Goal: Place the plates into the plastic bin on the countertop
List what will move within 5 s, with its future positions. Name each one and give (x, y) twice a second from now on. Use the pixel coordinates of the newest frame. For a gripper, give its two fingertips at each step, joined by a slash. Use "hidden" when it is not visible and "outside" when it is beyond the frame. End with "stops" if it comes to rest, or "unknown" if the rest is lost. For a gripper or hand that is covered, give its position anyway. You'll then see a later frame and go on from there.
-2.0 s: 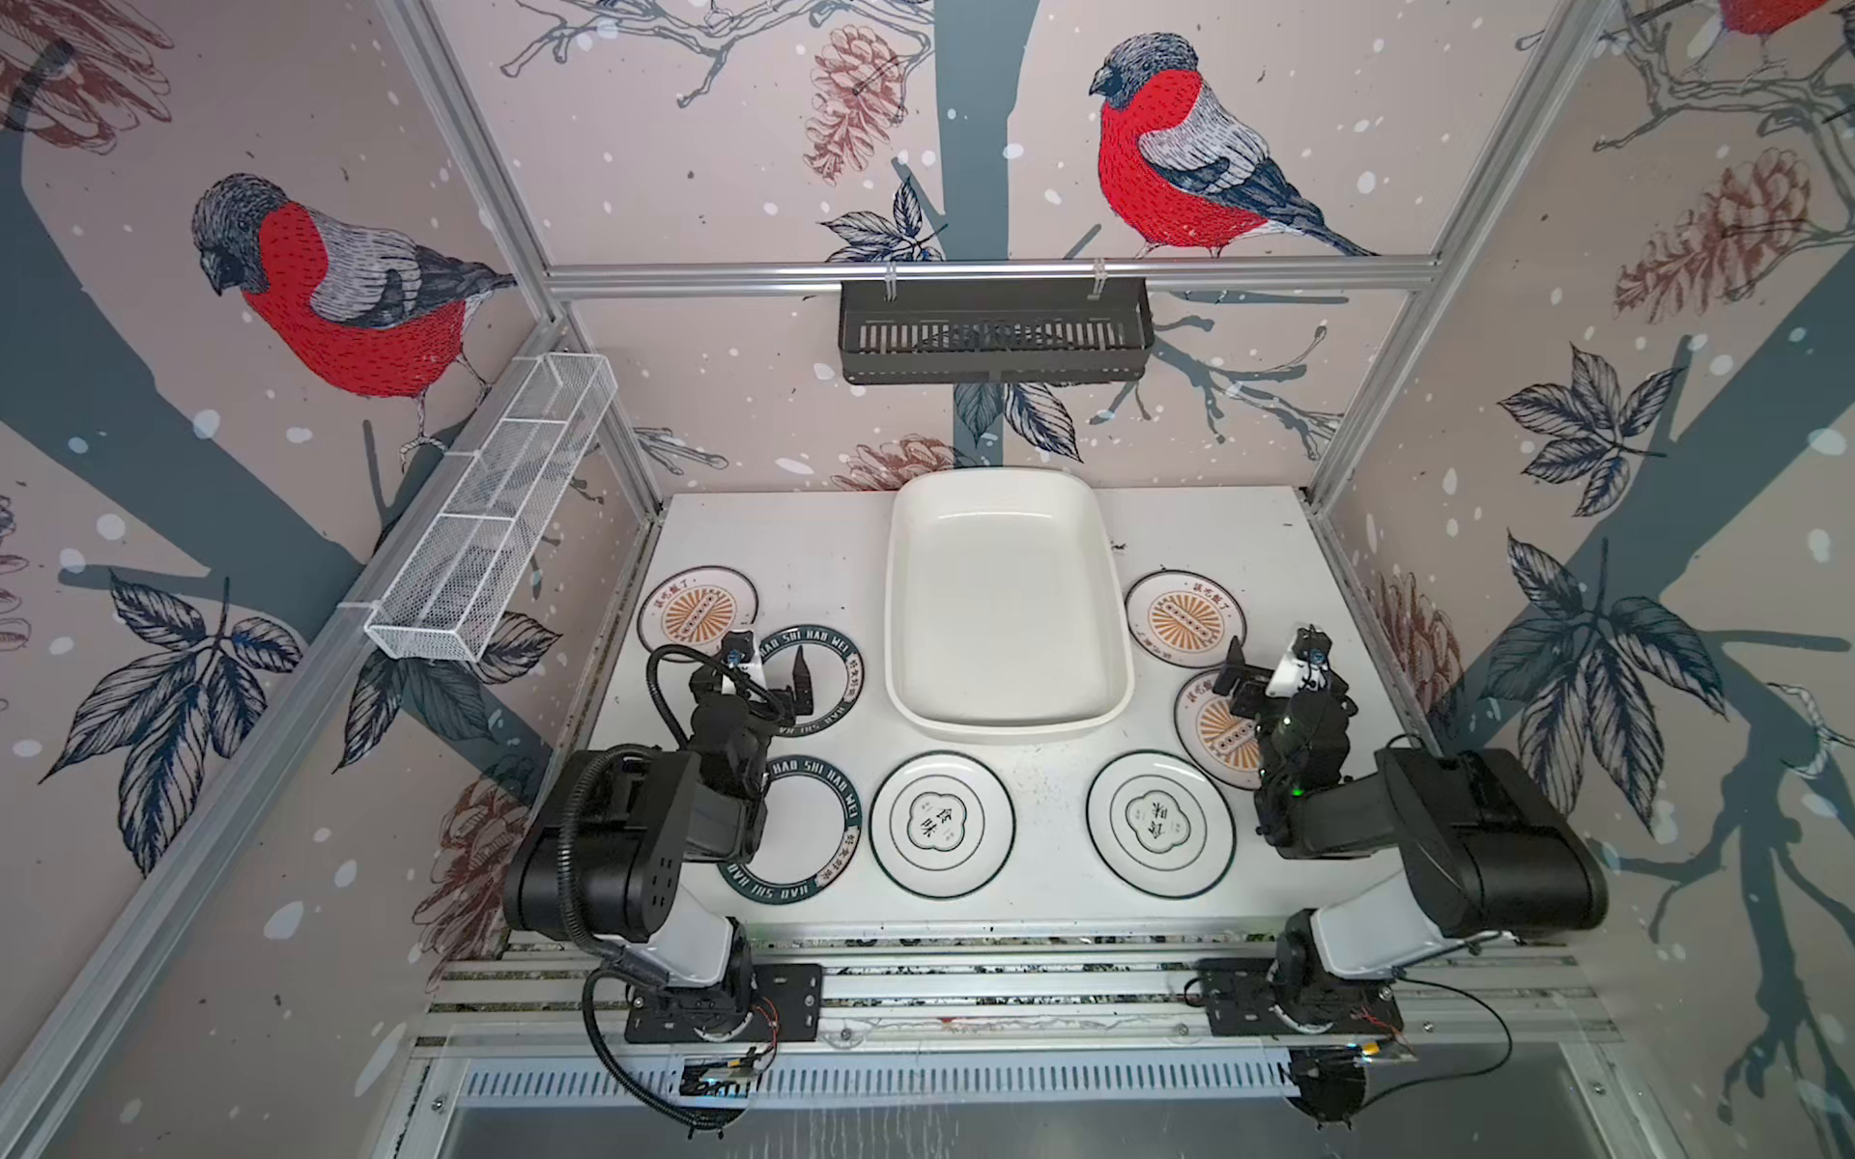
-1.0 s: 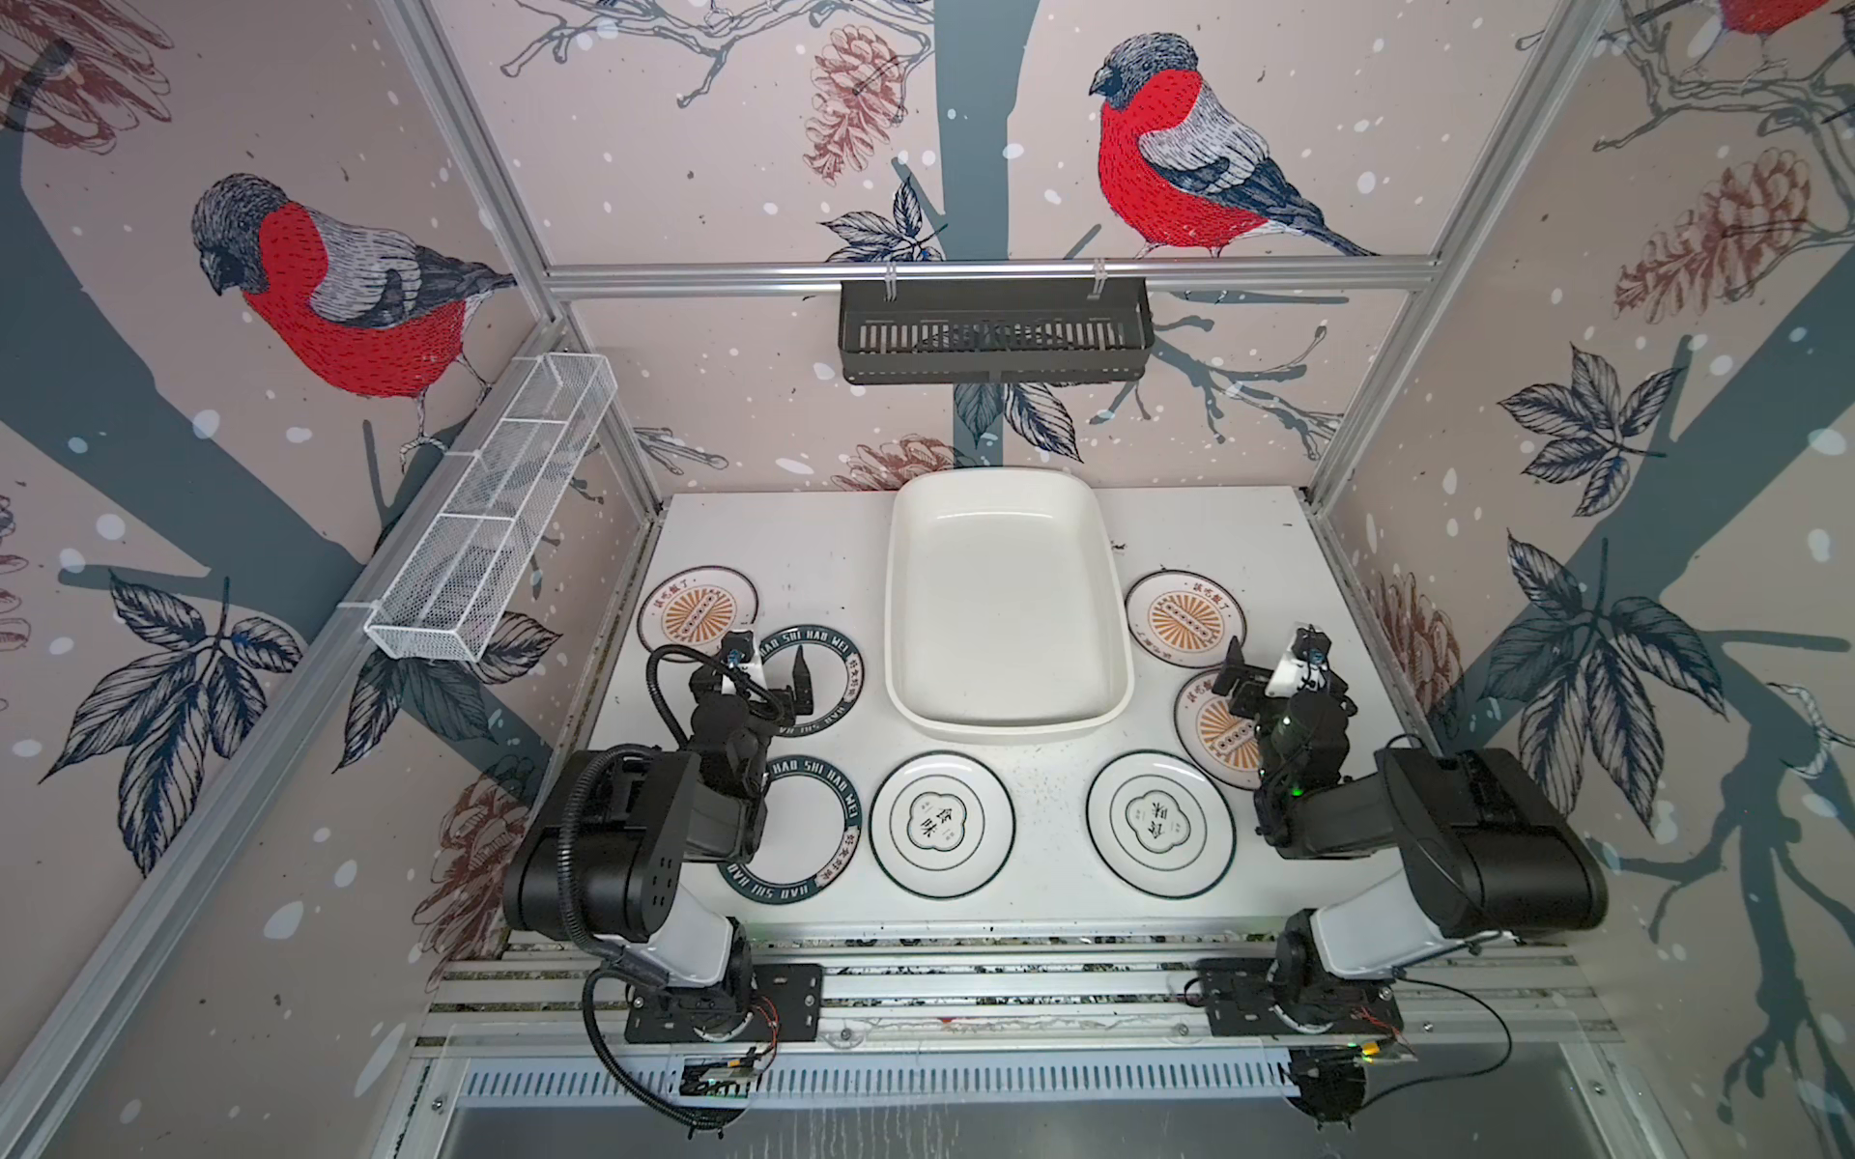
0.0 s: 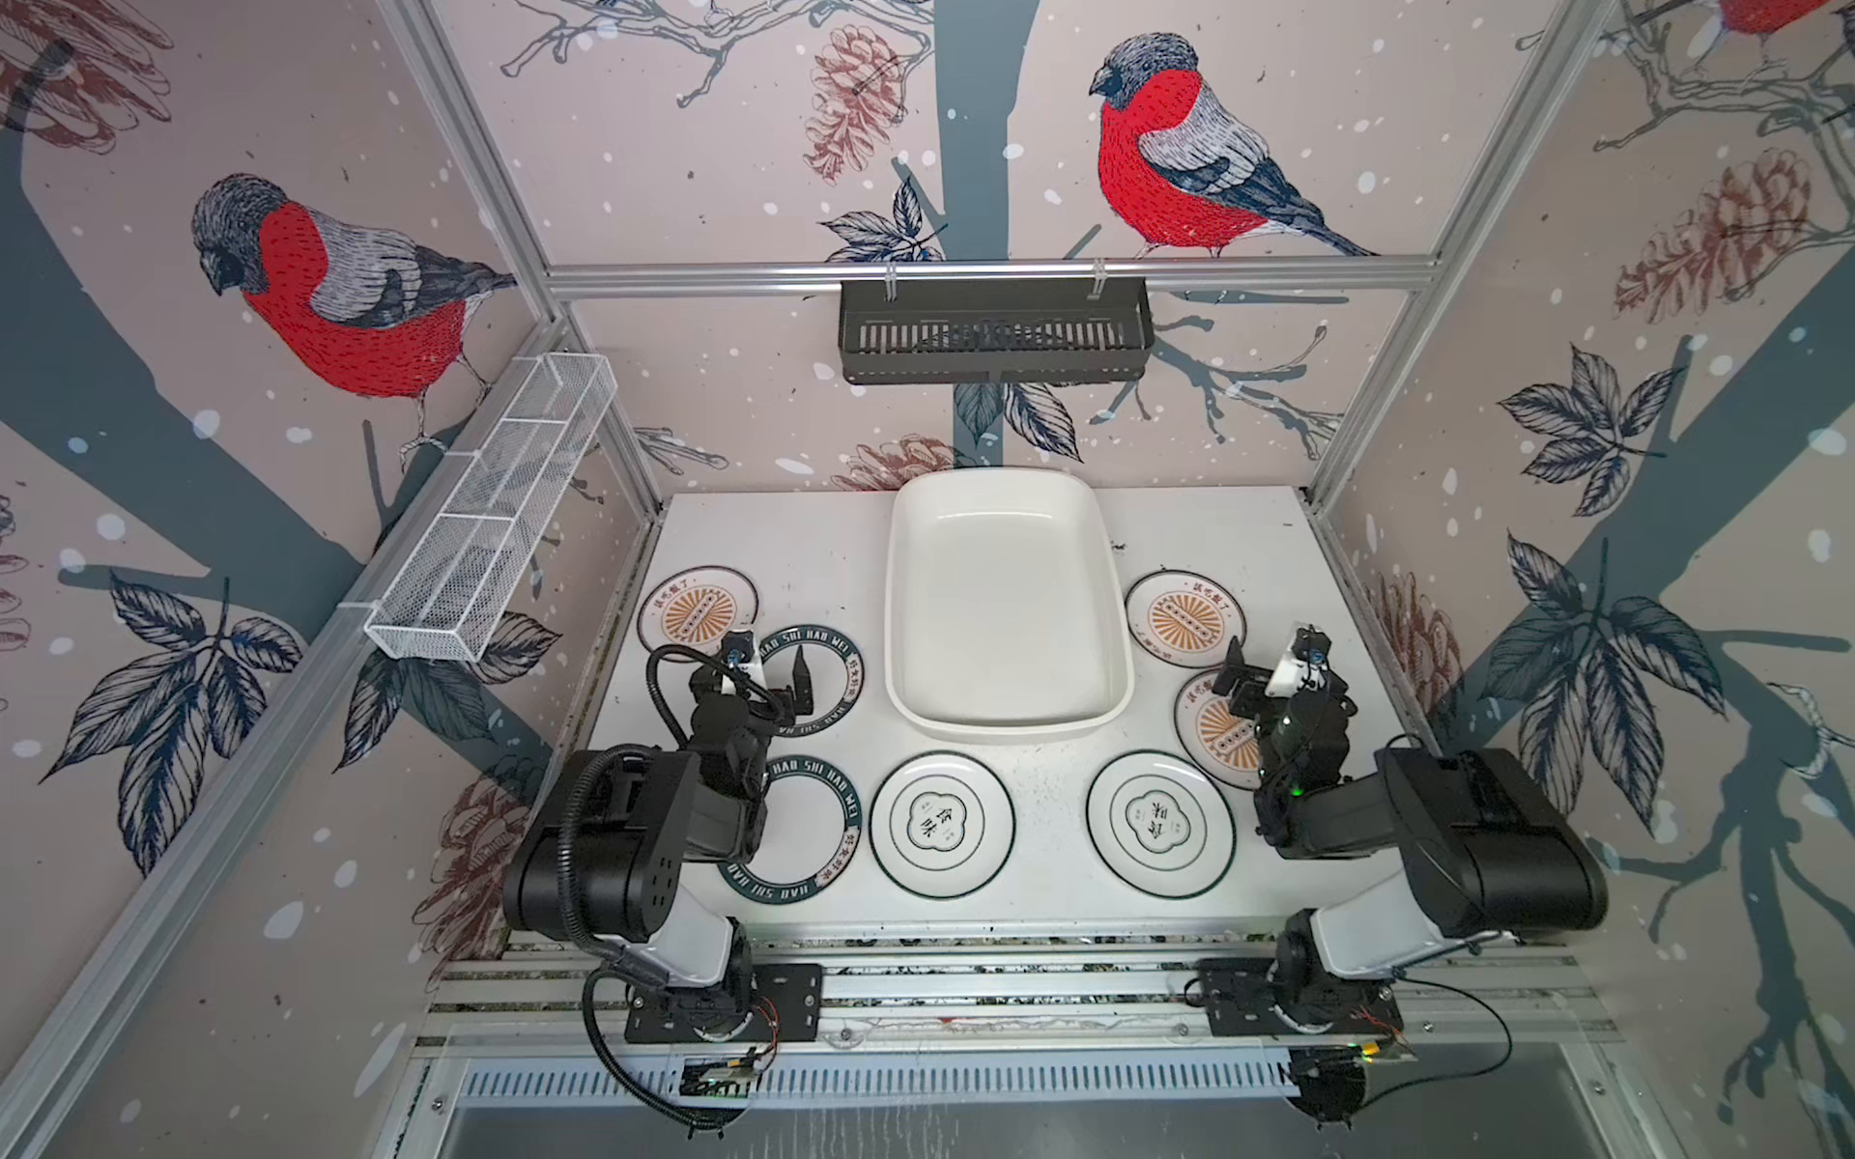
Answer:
orange sunburst plate: (1186, 617) (1186, 617) (1186, 617) (1186, 617) (1186, 617) (1186, 617) (1186, 617) (1183, 617) (1181, 617) (1187, 608) (1206, 585)
robot's left gripper: (726, 651)/(797, 650) (726, 651)/(797, 649) (714, 618)/(788, 614) (746, 567)/(817, 579) (788, 560)/(850, 582) (819, 577)/(872, 599) stops
robot's right gripper: (1235, 638)/(1306, 653) (1235, 638)/(1306, 653) (1249, 576)/(1321, 597) (1232, 567)/(1285, 597) (1246, 605)/(1275, 630) (1238, 620)/(1262, 643) (1233, 617)/(1248, 633) (1228, 617)/(1239, 631) (1230, 623)/(1236, 630) (1235, 626)/(1235, 626) (1266, 599)/(1266, 600)

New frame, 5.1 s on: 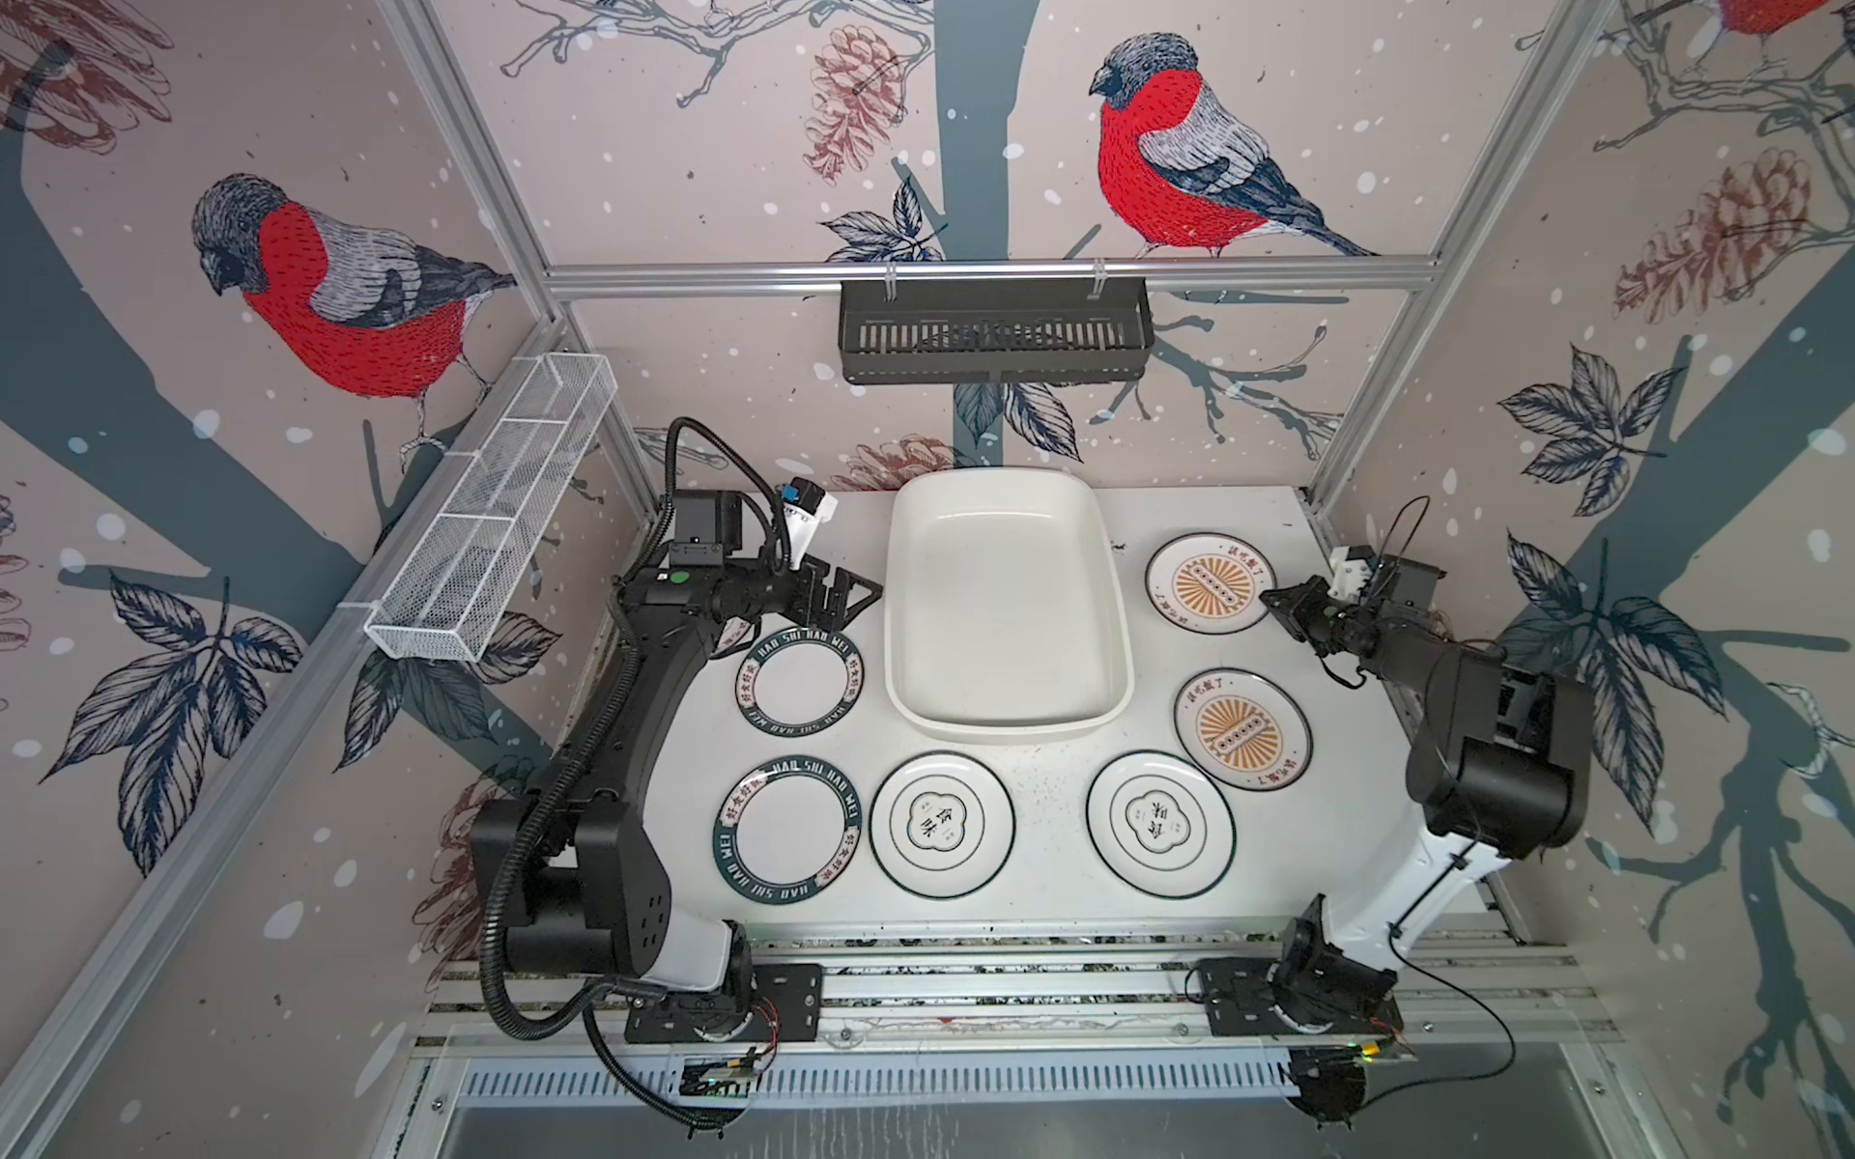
orange sunburst plate: (1209, 582) (1119, 565) (1030, 547) (975, 532) (961, 532) (964, 543) stops
robot's right gripper: (1269, 592)/(1270, 593) (1257, 524)/(1258, 525) (1088, 522)/(1089, 522) (1019, 544)/(1019, 545) (1008, 536)/(1009, 537) (1014, 554)/(1015, 555) (1011, 554)/(1018, 563) (1008, 531)/(1024, 547) (1009, 510)/(1030, 527) (1119, 573)/(1145, 591) (1275, 683)/(1299, 718)

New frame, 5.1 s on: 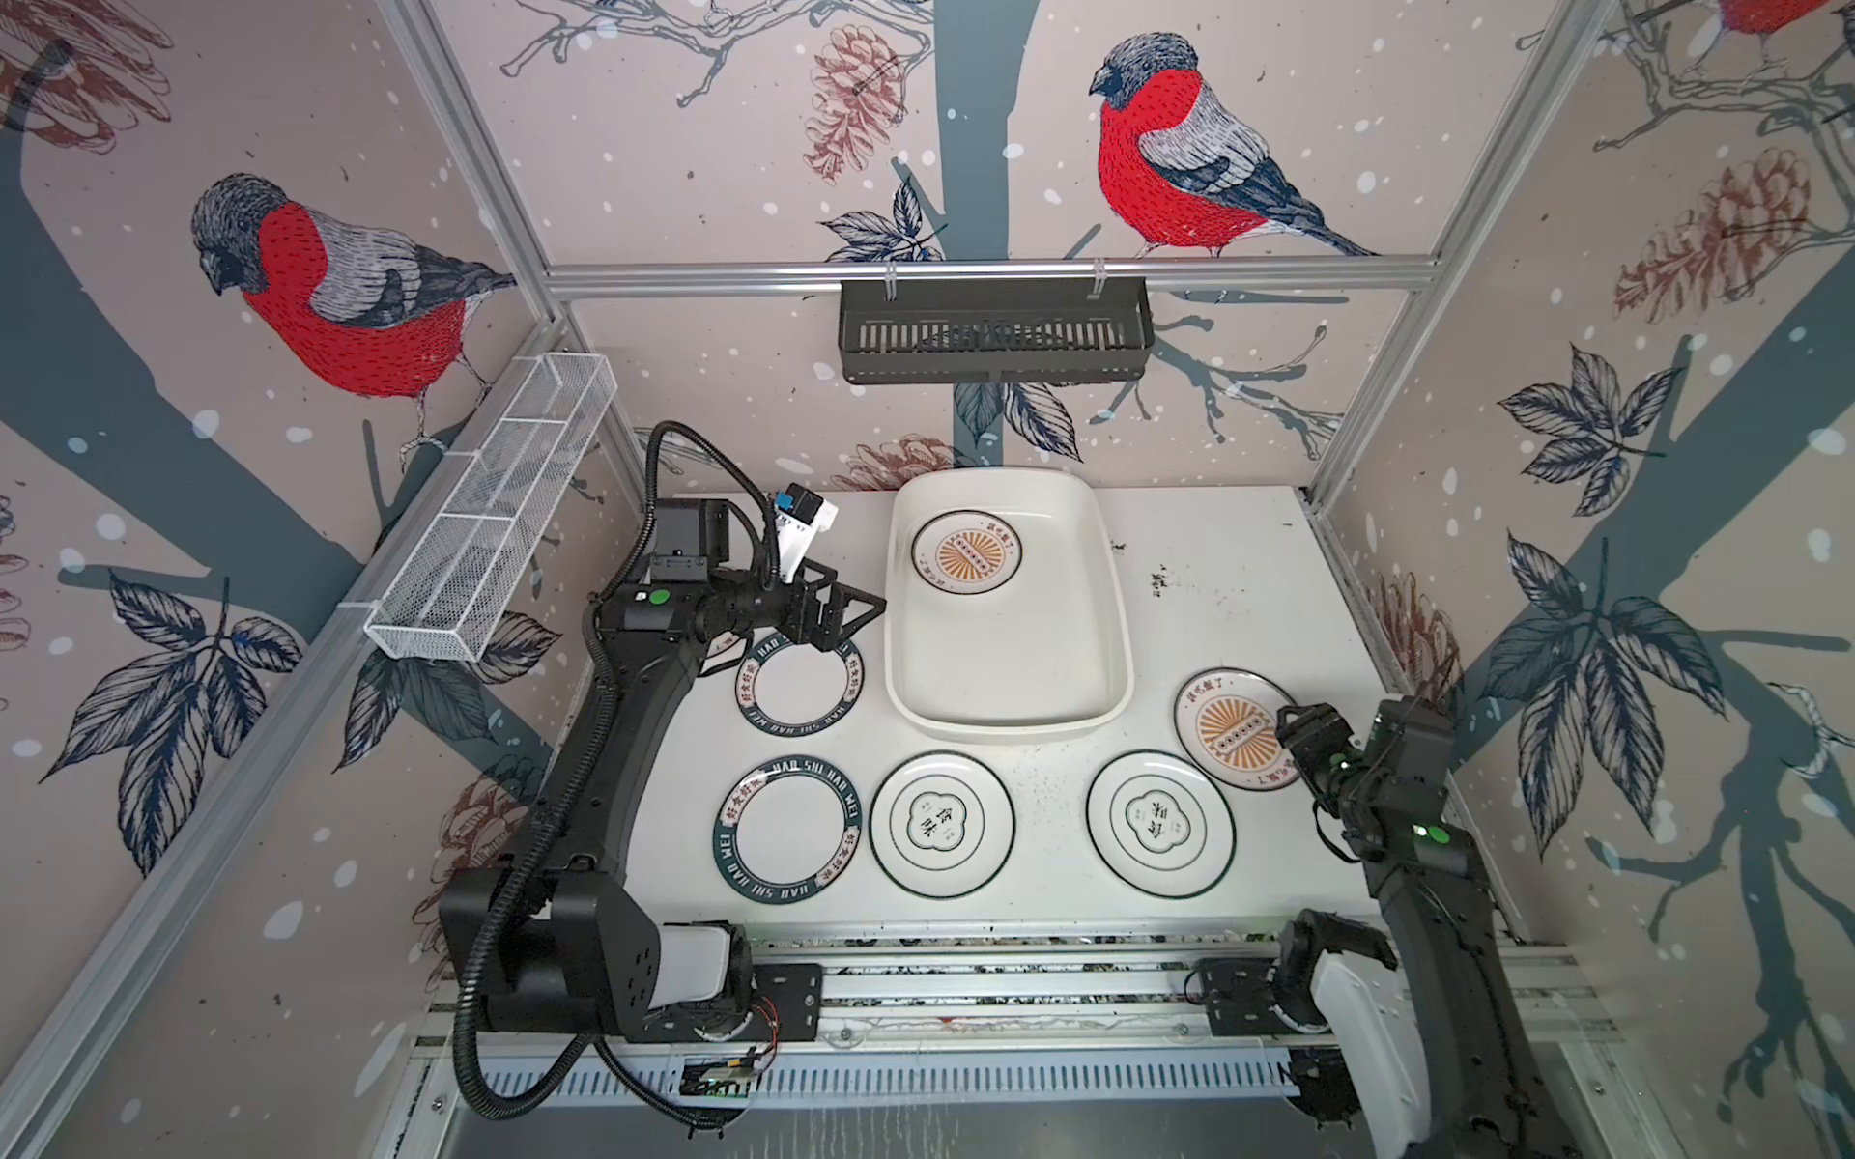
orange sunburst plate: (1243, 727) (1243, 727) (1243, 727) (1243, 727) (1241, 725) (1238, 722) (1238, 718) (1260, 688) (1264, 633) (1172, 580) (1050, 541)
robot's left gripper: (838, 575)/(883, 604) (846, 579)/(888, 608) (854, 580)/(893, 605) (854, 572)/(894, 596) (856, 572)/(895, 592) (857, 576)/(896, 595) (857, 567)/(896, 586) (855, 549)/(894, 568) stops
robot's right gripper: (1283, 709)/(1305, 746) (1278, 748)/(1297, 786) (1254, 783)/(1272, 821) (1260, 770)/(1272, 803) (1264, 756)/(1270, 777) (1267, 762)/(1270, 774) (1271, 763)/(1271, 765) (1302, 727)/(1302, 729) (1314, 682)/(1315, 684) (1232, 596)/(1233, 597) (1083, 566)/(1084, 567)

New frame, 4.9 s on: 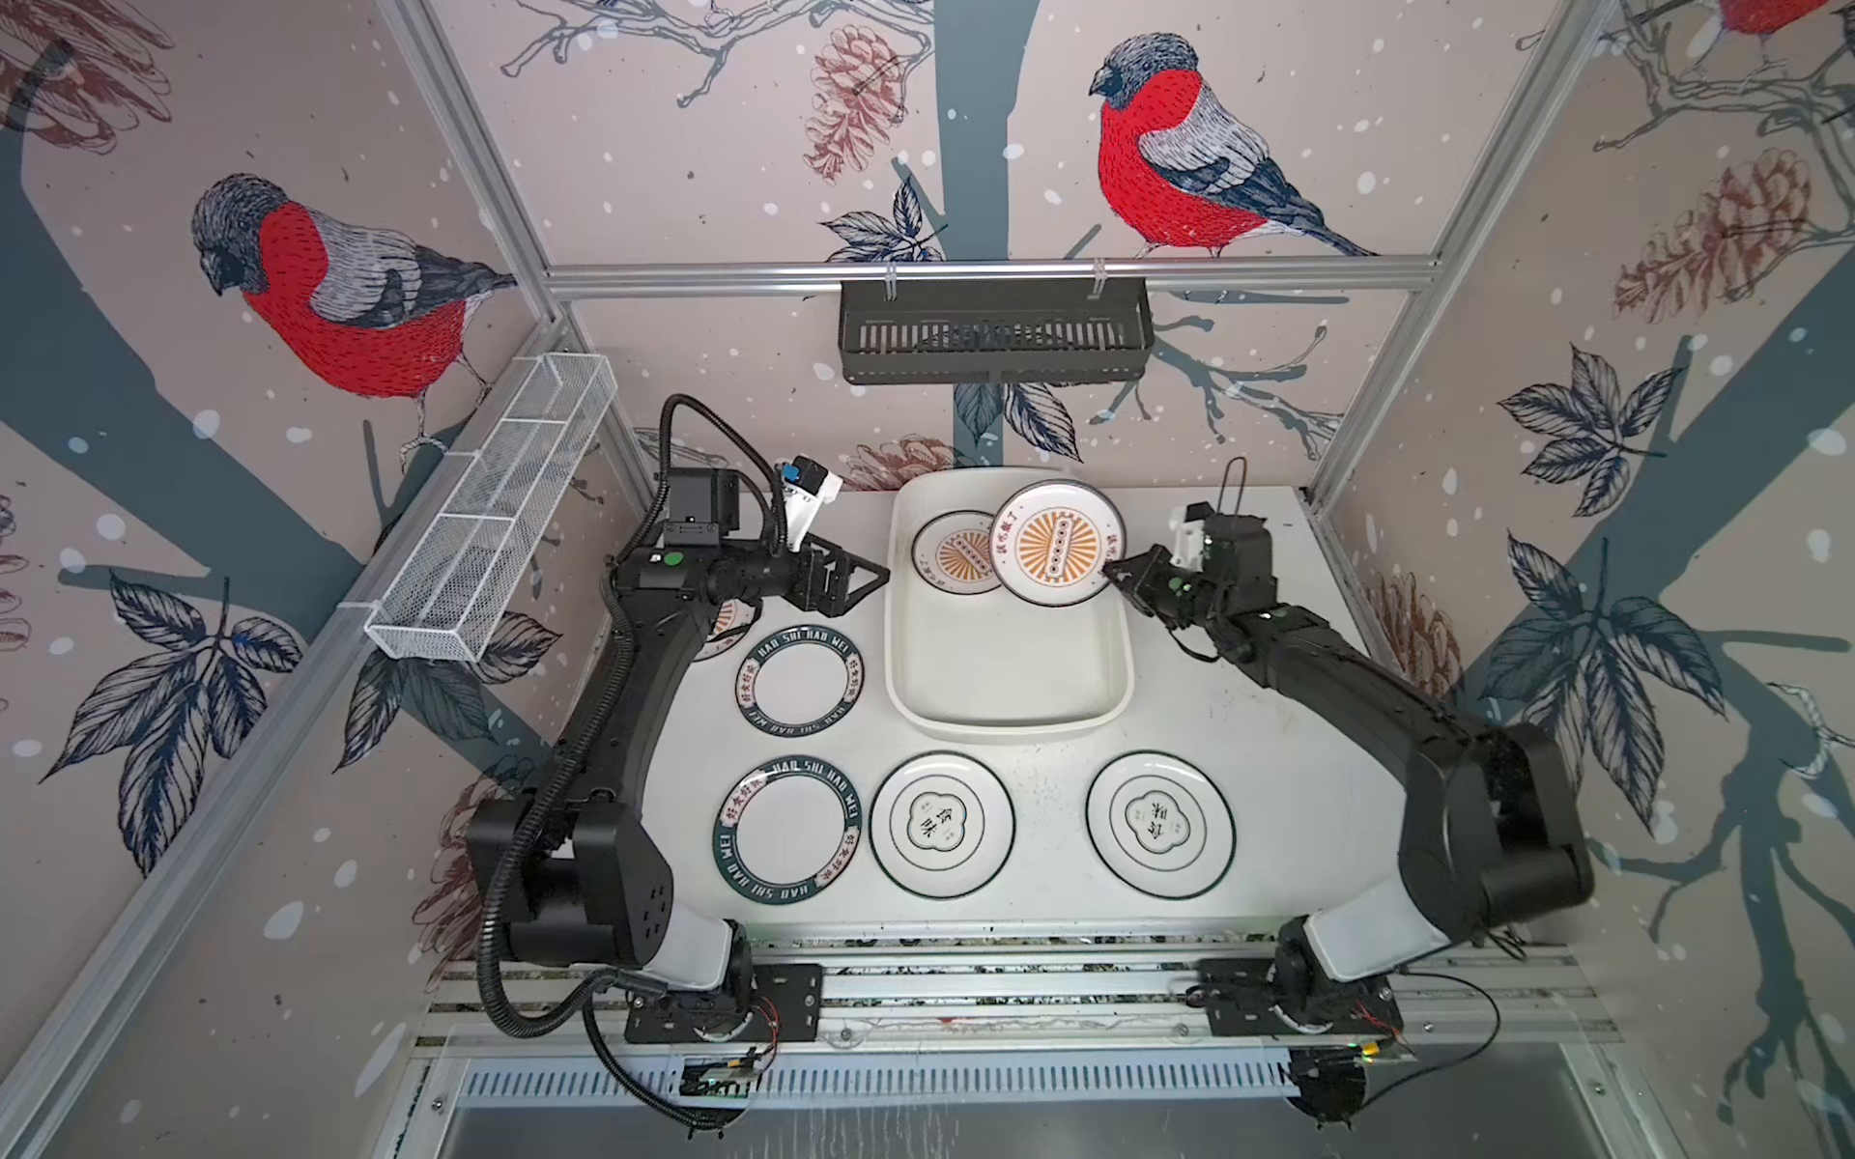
orange sunburst plate: (1058, 542) (1020, 538) (983, 535) (968, 538) stops
robot's right gripper: (1107, 567)/(1108, 568) (1034, 555)/(1035, 556) (1013, 549)/(1014, 550) (1011, 553)/(1011, 554) (1011, 554)/(1014, 557) (1008, 553)/(1015, 562) (1003, 553)/(1015, 565) (1005, 553)/(1018, 564) (1042, 507)/(1062, 518) (1134, 669)/(1159, 681) (1134, 788)/(1159, 802)

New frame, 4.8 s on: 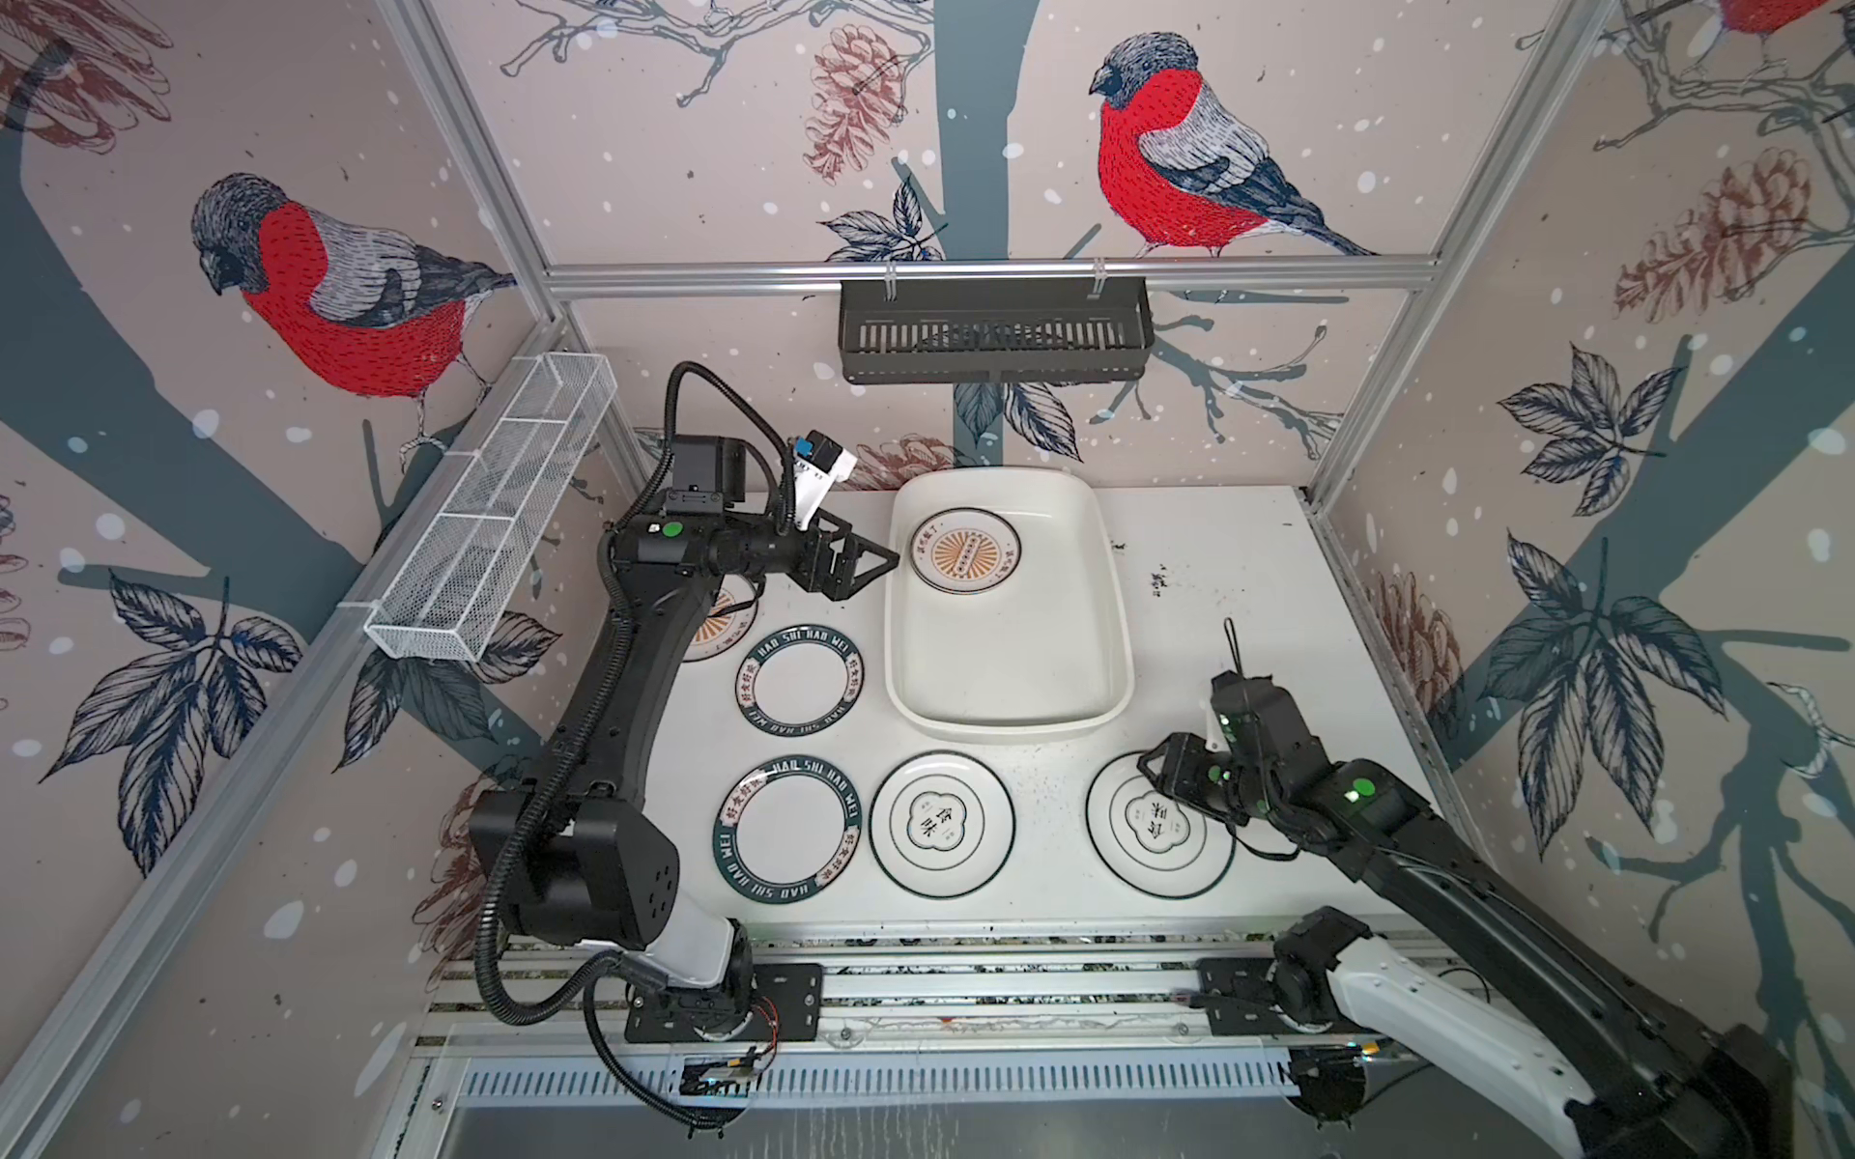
white plate with thin dark rim: (1159, 823) (1159, 823) (1159, 823) (1159, 823) (1172, 815) (1204, 796) (1210, 792) (1212, 791) (1211, 790) (1207, 786) (1197, 773)
robot's left gripper: (852, 529)/(896, 559) (862, 555)/(903, 585) stops
robot's right gripper: (1137, 762)/(1162, 775) (1129, 794)/(1155, 809) (1060, 837)/(1092, 840) (1073, 865)/(1112, 862) (1101, 860)/(1142, 860) (1126, 814)/(1165, 822) (1143, 750)/(1187, 766) (1278, 756)/(1311, 802) (1269, 795)/(1298, 841) (1240, 814)/(1260, 850) (1227, 803)/(1237, 828)

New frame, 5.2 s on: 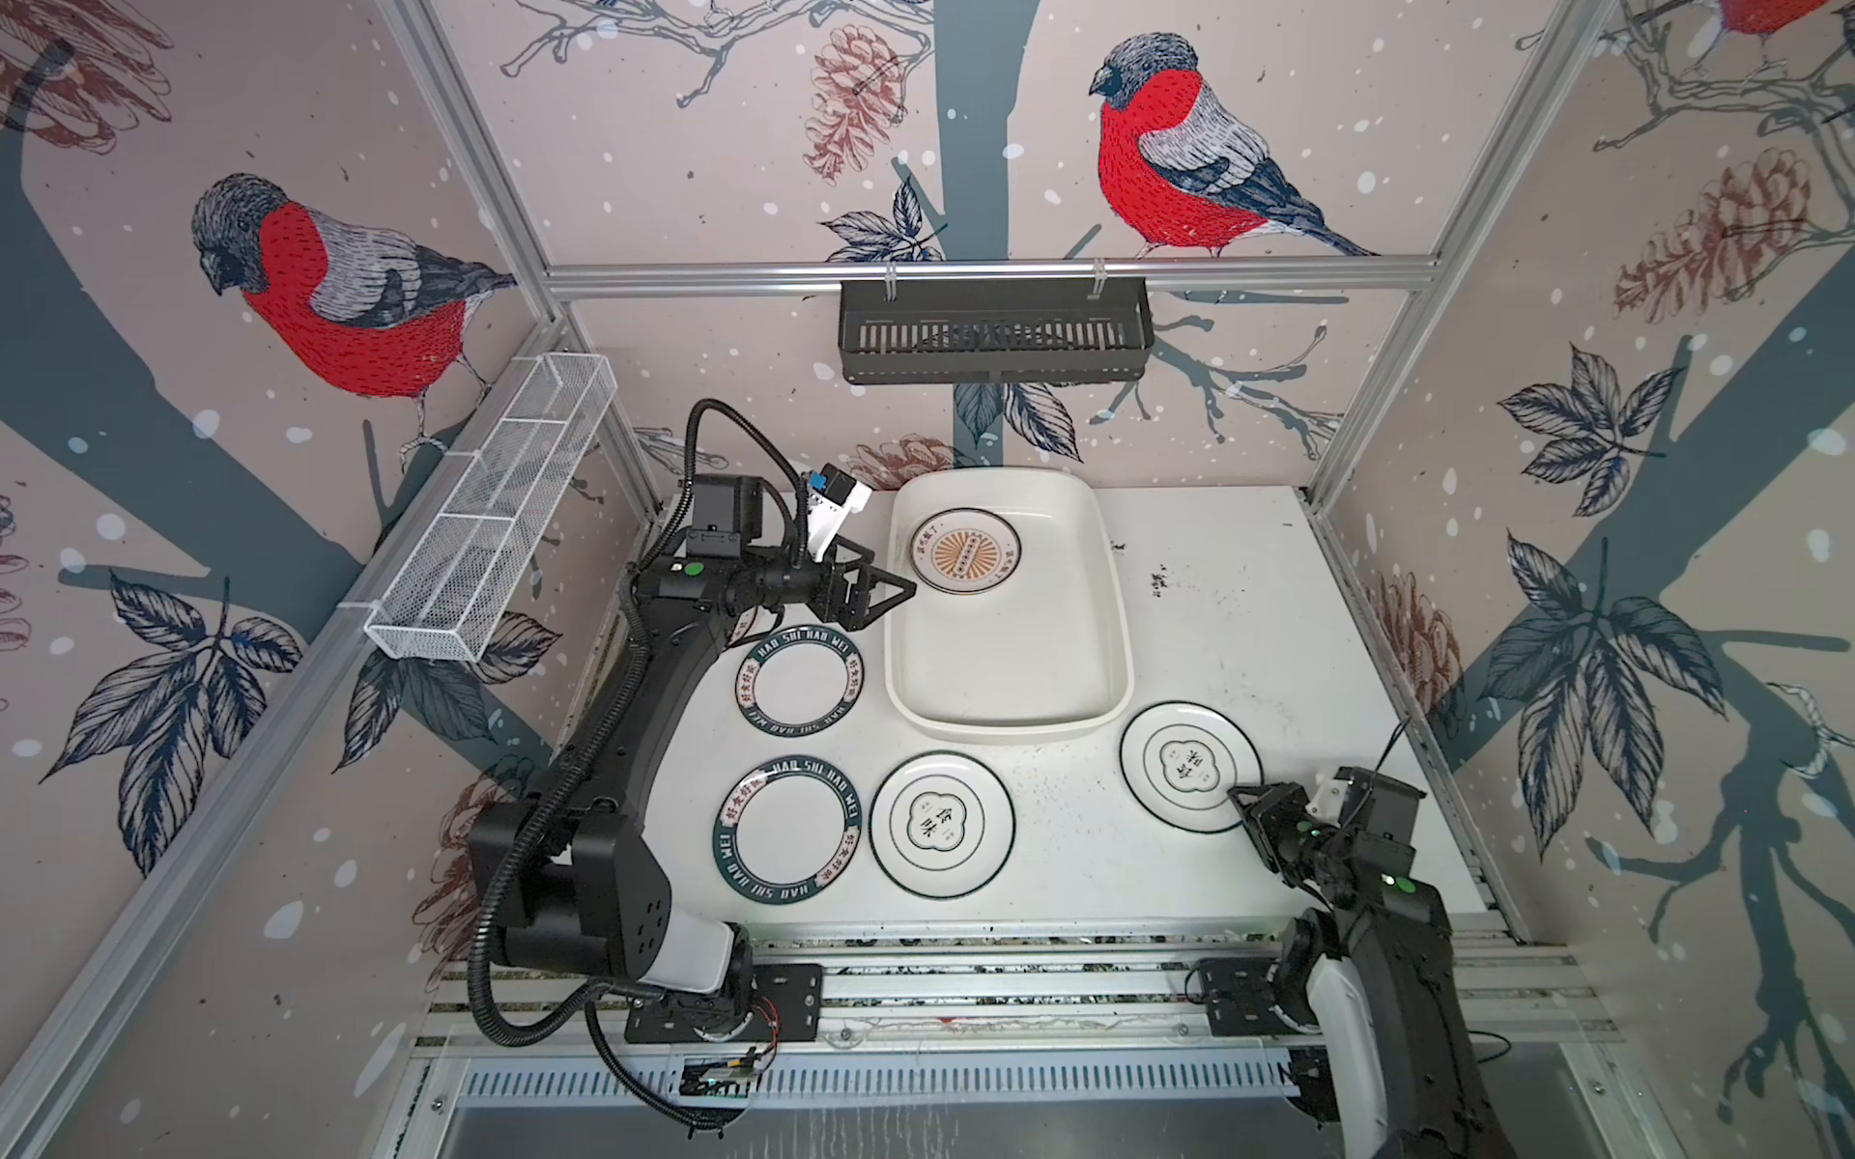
white plate with thin dark rim: (1191, 765) (1185, 756) (1183, 756) (1182, 753) (1180, 750) (1180, 750) (1199, 736) (1238, 694) (1270, 649) (1254, 616) (1165, 562)
robot's right gripper: (1230, 793)/(1239, 814) (1230, 785)/(1237, 805) (1219, 790)/(1224, 804) (1226, 791)/(1228, 797) (1222, 789)/(1225, 800) (1221, 792)/(1222, 795) (1238, 779)/(1238, 781) (1276, 744)/(1276, 746) (1317, 692)/(1317, 695) (1302, 658)/(1303, 660) (1209, 591)/(1210, 593)

